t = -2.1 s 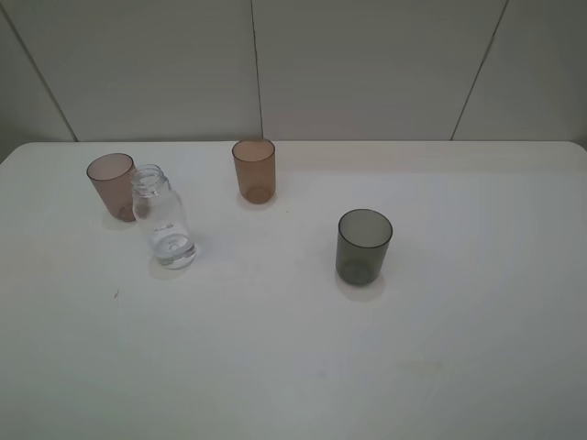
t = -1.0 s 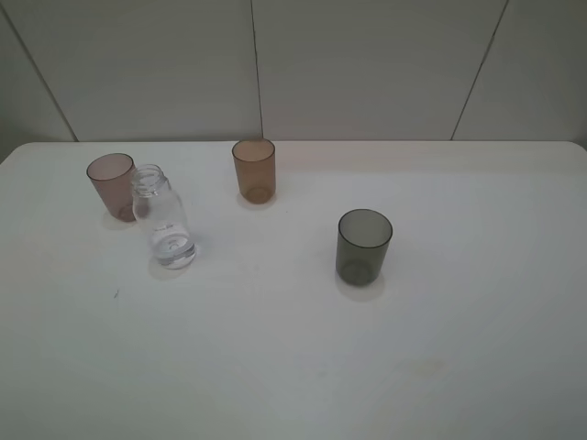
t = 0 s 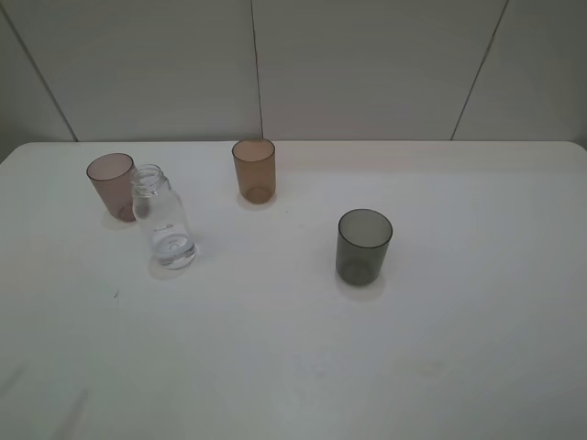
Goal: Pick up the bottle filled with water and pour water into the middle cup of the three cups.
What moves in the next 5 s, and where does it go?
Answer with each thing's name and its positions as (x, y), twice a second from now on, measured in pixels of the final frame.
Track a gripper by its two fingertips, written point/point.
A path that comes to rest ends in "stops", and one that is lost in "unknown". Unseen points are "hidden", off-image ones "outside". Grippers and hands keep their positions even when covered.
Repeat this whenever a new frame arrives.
clear plastic bottle: (162, 218) (162, 218) (162, 218) (162, 218) (162, 218) (162, 218) (162, 218) (164, 217) (168, 214) (172, 212) (176, 211)
black robot gripper: outside outside (150, 268)/(81, 253) (164, 255)/(96, 242) (182, 238)/(116, 228) (198, 226)/(134, 216) (205, 223)/(141, 212) (207, 220)/(143, 210) (208, 224)/(148, 214) (207, 226)/(153, 217) (205, 223)/(158, 216)

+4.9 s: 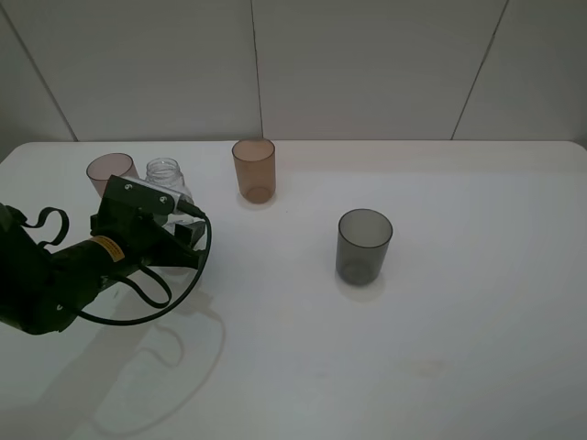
clear plastic bottle: (176, 212) (175, 205) (159, 140) (155, 97) (180, 76) (189, 108) (188, 126) (186, 139) (187, 133) (189, 126) (192, 120)
black robot gripper: (205, 224)/(158, 217) (204, 218)/(157, 211) (202, 157)/(146, 151) (199, 115)/(138, 108) (205, 104)/(158, 78) (204, 135)/(171, 99) (199, 149)/(177, 110) (193, 158)/(182, 116) (191, 153)/(185, 111) (191, 148)/(190, 104) (193, 144)/(194, 98)

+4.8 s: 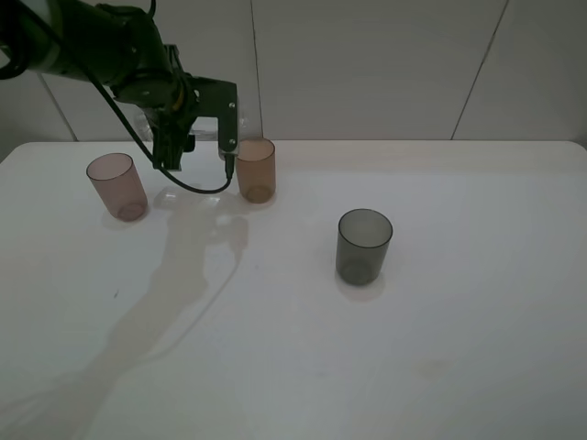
clear plastic bottle: (191, 122) (194, 116) (194, 112) (194, 109) (194, 110) (192, 114) (191, 117) (192, 115) (193, 113) (193, 110) (194, 106)
black robot gripper: (193, 145)/(193, 100) (194, 141)/(197, 95) (193, 138)/(199, 91) (192, 134)/(200, 88) (191, 135)/(200, 88) (189, 138)/(200, 92) (187, 141)/(199, 95) (187, 139)/(201, 93) (186, 137)/(202, 91) (186, 134)/(203, 88) (186, 130)/(204, 85)

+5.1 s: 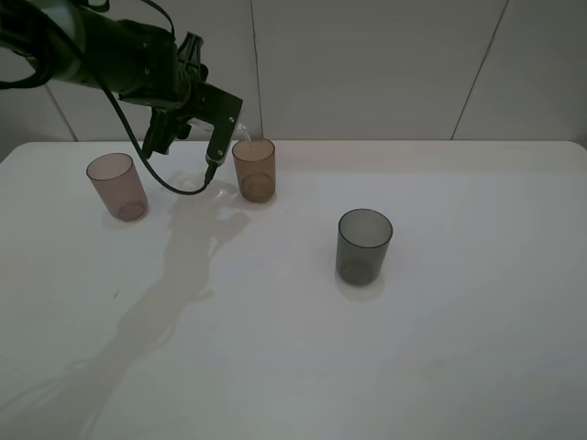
clear plastic bottle: (194, 105) (195, 99) (195, 92) (198, 89) (203, 85) (204, 81) (206, 78) (206, 78) (207, 79) (205, 69) (202, 67)
black robot gripper: (186, 129)/(205, 84) (186, 124)/(206, 78) (186, 118)/(208, 72) (186, 115)/(211, 69) (190, 112)/(218, 67) (189, 107)/(222, 64) (187, 102)/(226, 61) (188, 101)/(227, 62) (189, 101)/(228, 62) (205, 98)/(205, 45) (244, 85)/(186, 64)

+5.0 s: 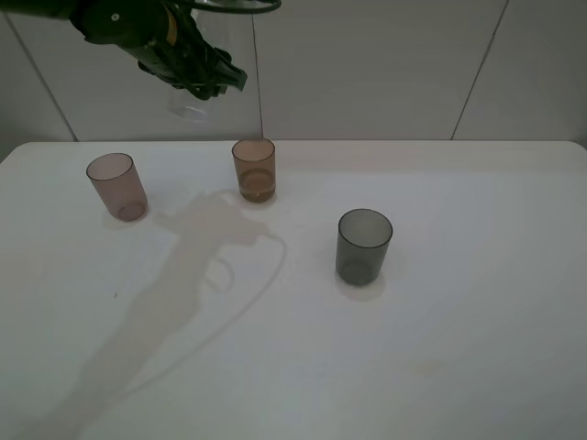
clear plastic bottle: (202, 62) (210, 122) (217, 175) (221, 203) (218, 210) (209, 214) stops
black robot gripper: (244, 80)/(185, 59) (247, 144)/(194, 126) (249, 198)/(201, 183) (249, 223)/(204, 211) (252, 229)/(194, 214) (253, 208)/(187, 192) (243, 145)/(168, 130) (160, 89)/(50, 64) outside outside outside

